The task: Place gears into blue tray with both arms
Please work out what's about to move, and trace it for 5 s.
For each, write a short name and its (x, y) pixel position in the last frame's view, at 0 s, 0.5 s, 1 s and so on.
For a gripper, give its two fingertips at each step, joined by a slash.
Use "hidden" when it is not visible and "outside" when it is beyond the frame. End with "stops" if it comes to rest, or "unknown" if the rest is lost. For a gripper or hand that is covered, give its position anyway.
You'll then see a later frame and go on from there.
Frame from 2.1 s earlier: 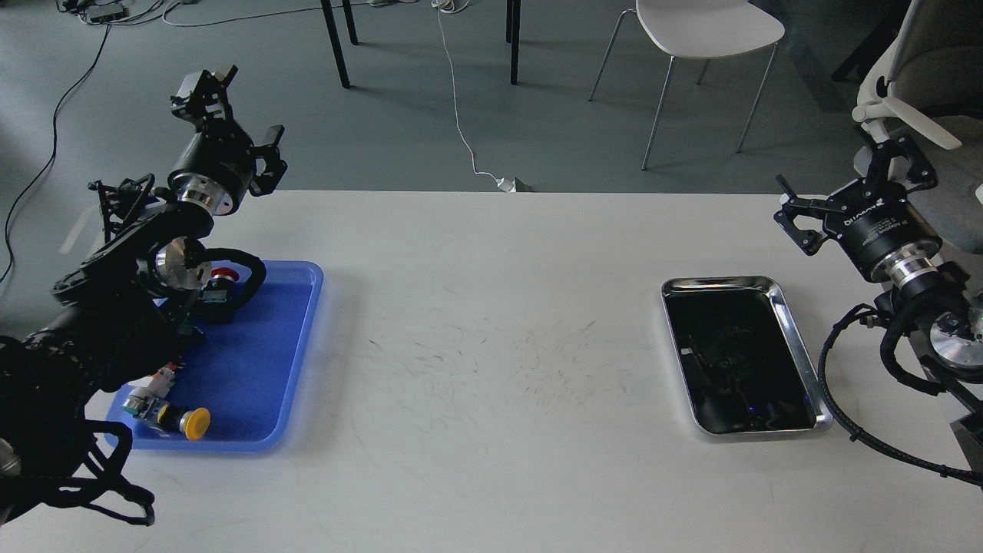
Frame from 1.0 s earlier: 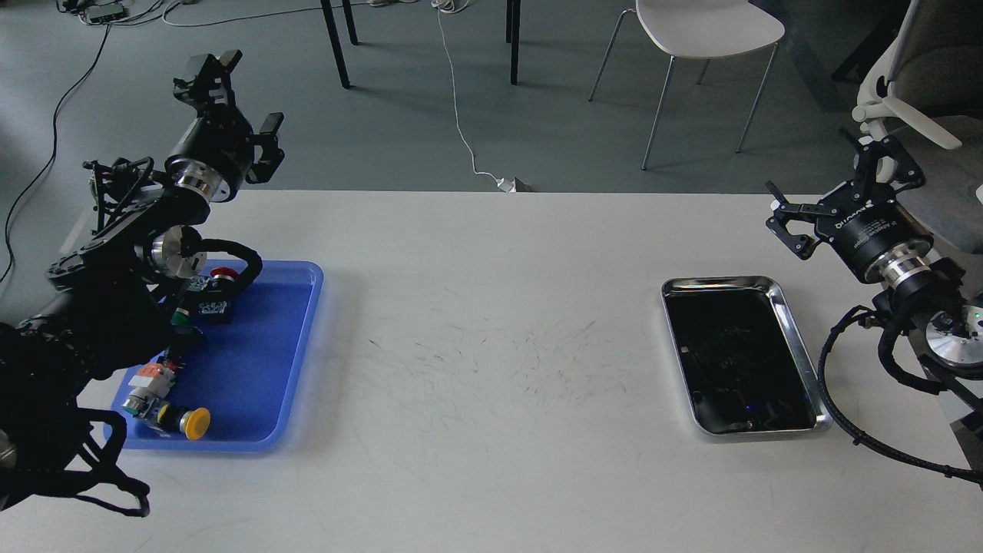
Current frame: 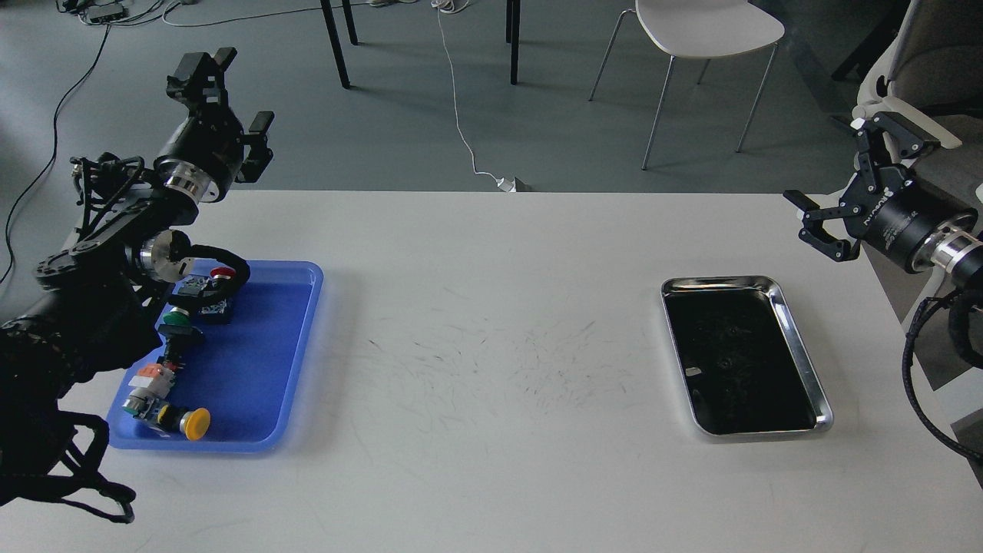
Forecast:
small black gear: (703, 347) (703, 347) (703, 347) (703, 347) (703, 347) (701, 345) (705, 318) (596, 250) (449, 264) (434, 298) (451, 361)
robot's left gripper: (227, 56)/(266, 113) (217, 52)/(257, 109) (189, 43)/(232, 101) (178, 44)/(222, 102) (177, 44)/(220, 102) (175, 44)/(219, 102) (175, 44)/(218, 102) (170, 40)/(215, 98) (170, 34)/(214, 93) stops
robot's right gripper: (839, 117)/(793, 184) (722, 208)/(772, 234) (696, 305)/(754, 299) (696, 328)/(751, 320) (701, 342)/(753, 336) (707, 340)/(736, 337) (718, 320)/(719, 320) (603, 245)/(604, 245) (456, 256)/(457, 257) (437, 301)/(438, 301) (449, 362)/(458, 366)

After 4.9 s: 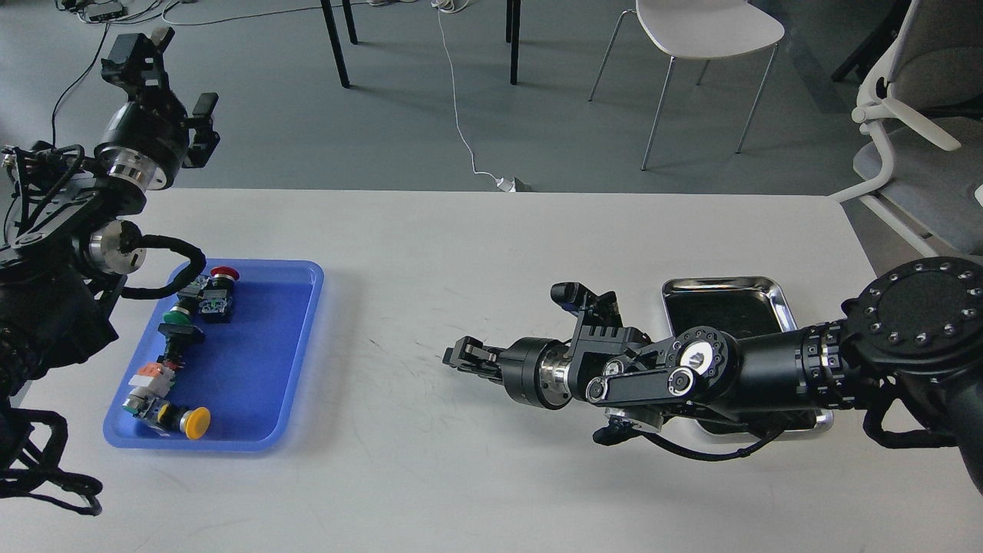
small black gear: (450, 358) (455, 375) (455, 375) (455, 375) (455, 375) (455, 375) (455, 375) (455, 375) (438, 362) (384, 321) (320, 290)
robot's left gripper: (162, 36)/(207, 95) (163, 39)/(208, 97) (165, 41)/(208, 99) (179, 7)/(222, 70) outside/(336, 42) (433, 205)/(394, 199) (470, 376)/(439, 328) (477, 382)/(447, 338) (473, 385)/(454, 359) (450, 372)/(447, 368) (314, 289)/(309, 284)
robot's right gripper: (451, 359)/(455, 361) (448, 364)/(476, 378) (408, 288)/(451, 312) (672, 64)/(675, 125) (966, 91)/(895, 149) outside/(950, 243) (865, 154)/(804, 208) (850, 159)/(789, 213) (884, 165)/(815, 213) stops

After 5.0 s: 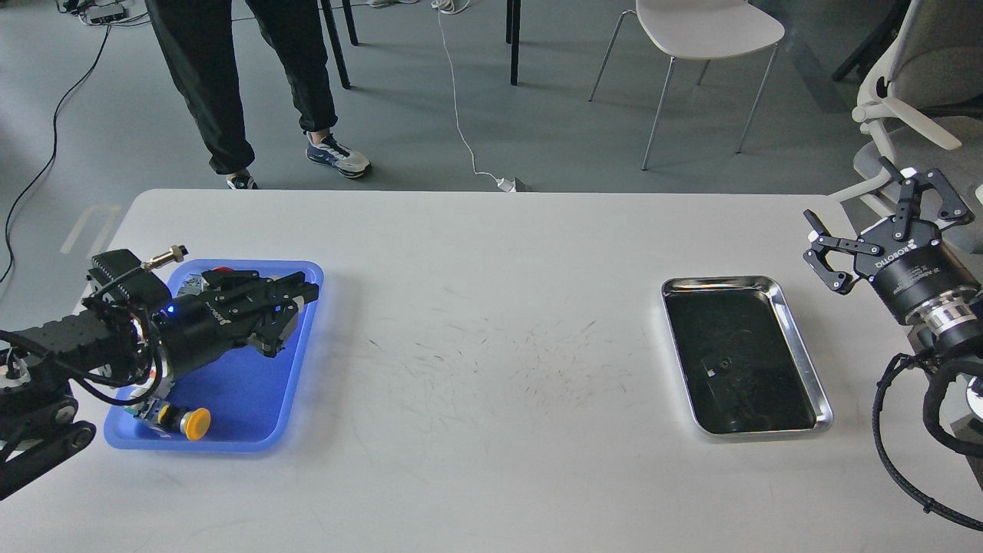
small black gear: (310, 292) (264, 338) (258, 344) stops
small black gear: (725, 364) (725, 364) (725, 364) (725, 364) (725, 364) (725, 364) (725, 364) hidden hidden (713, 359) (689, 324)
robot's left gripper: (303, 292)/(298, 288) (267, 334)/(261, 332) (270, 342)/(241, 333) (264, 286)/(220, 271) (217, 84)/(210, 134) (202, 78)/(228, 138) (203, 78)/(230, 138) (196, 78)/(223, 137) (206, 74)/(232, 134) stops
robot's right gripper: (881, 161)/(811, 209) (888, 159)/(818, 208) (891, 156)/(820, 205) (899, 147)/(825, 196) (905, 92)/(830, 155) (719, 225)/(750, 267) (736, 363)/(792, 363) (710, 368)/(762, 362) (685, 364)/(728, 360) (712, 371)/(716, 371) (707, 318)/(708, 318)

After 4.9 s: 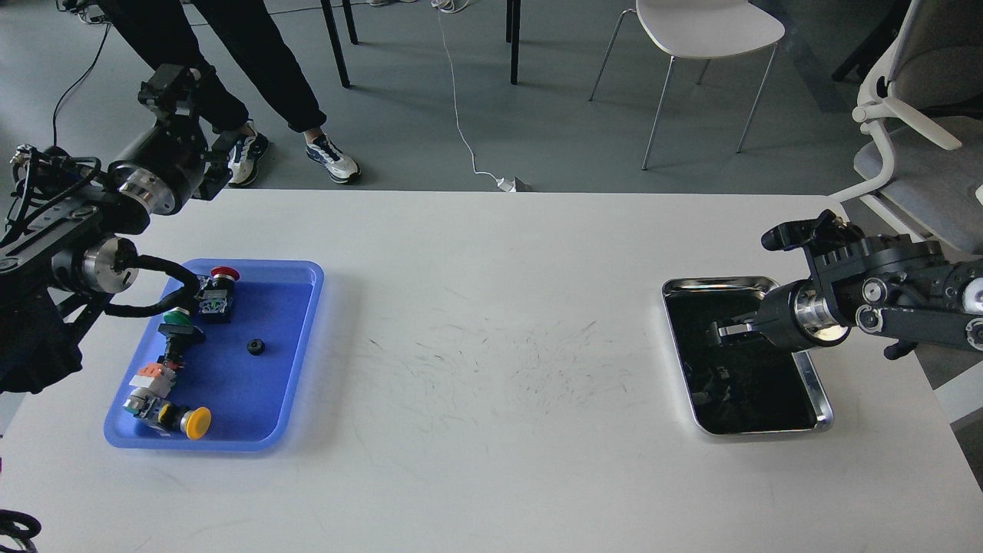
small black gear: (722, 333) (535, 283) (468, 314) (428, 332) (430, 372) (438, 396) (445, 402) (445, 401) (444, 401) (444, 401) hidden
robot's left gripper: (202, 72)/(229, 132) (202, 66)/(230, 127) (190, 61)/(218, 123) (188, 58)/(217, 120) (185, 54)/(214, 116) (185, 49)/(215, 112) (189, 45)/(219, 109) (196, 21)/(225, 87) (323, 10)/(327, 75) (463, 246)/(421, 228) (483, 375)/(448, 329)
robot's right gripper: (717, 334)/(719, 334) (538, 284)/(540, 284) (417, 329)/(420, 330) (435, 331)/(439, 332) (406, 376)/(412, 380) (435, 389)/(460, 404) (410, 328)/(456, 359) (514, 129)/(537, 185) (889, 79)/(822, 138) (912, 166)/(835, 211) (907, 179)/(832, 222)

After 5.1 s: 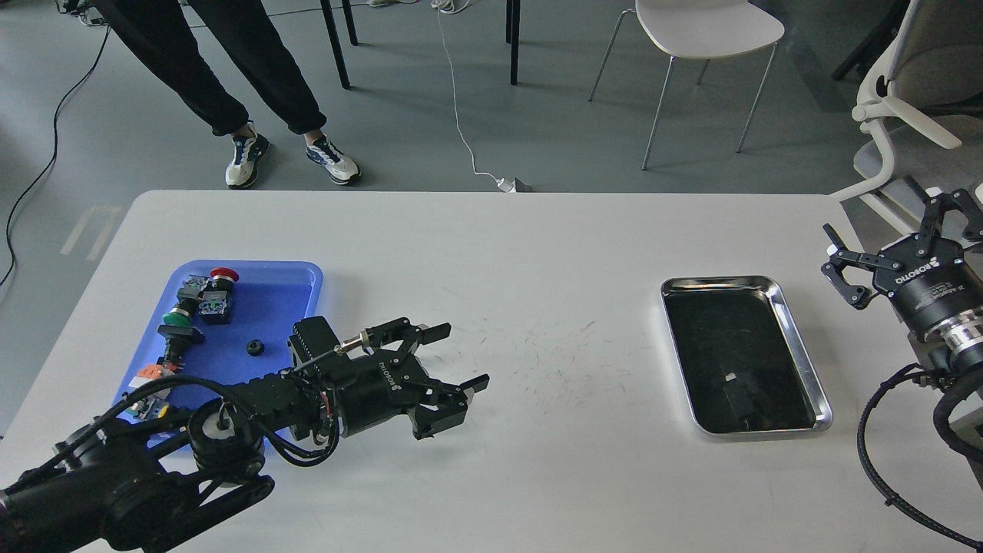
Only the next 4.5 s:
small black gear: hidden (441, 400) (435, 399) (414, 387) (292, 316) (208, 350) (221, 371) stops
robot's left gripper: (486, 380)/(452, 336) (468, 405)/(441, 376) (446, 401)/(443, 398) (422, 379)/(421, 378) (299, 306)/(297, 304) (210, 348)/(207, 346) (229, 364)/(218, 359) (240, 373)/(211, 357) (225, 187)/(178, 184) (188, 60)/(209, 120)
robot's right gripper: (906, 179)/(831, 222) (907, 183)/(833, 227) (902, 185)/(828, 228) (899, 185)/(825, 228) (894, 184)/(821, 228) (893, 184)/(820, 228) (893, 183)/(821, 227) (894, 181)/(821, 226) (912, 154)/(835, 201) (911, 146)/(832, 193)

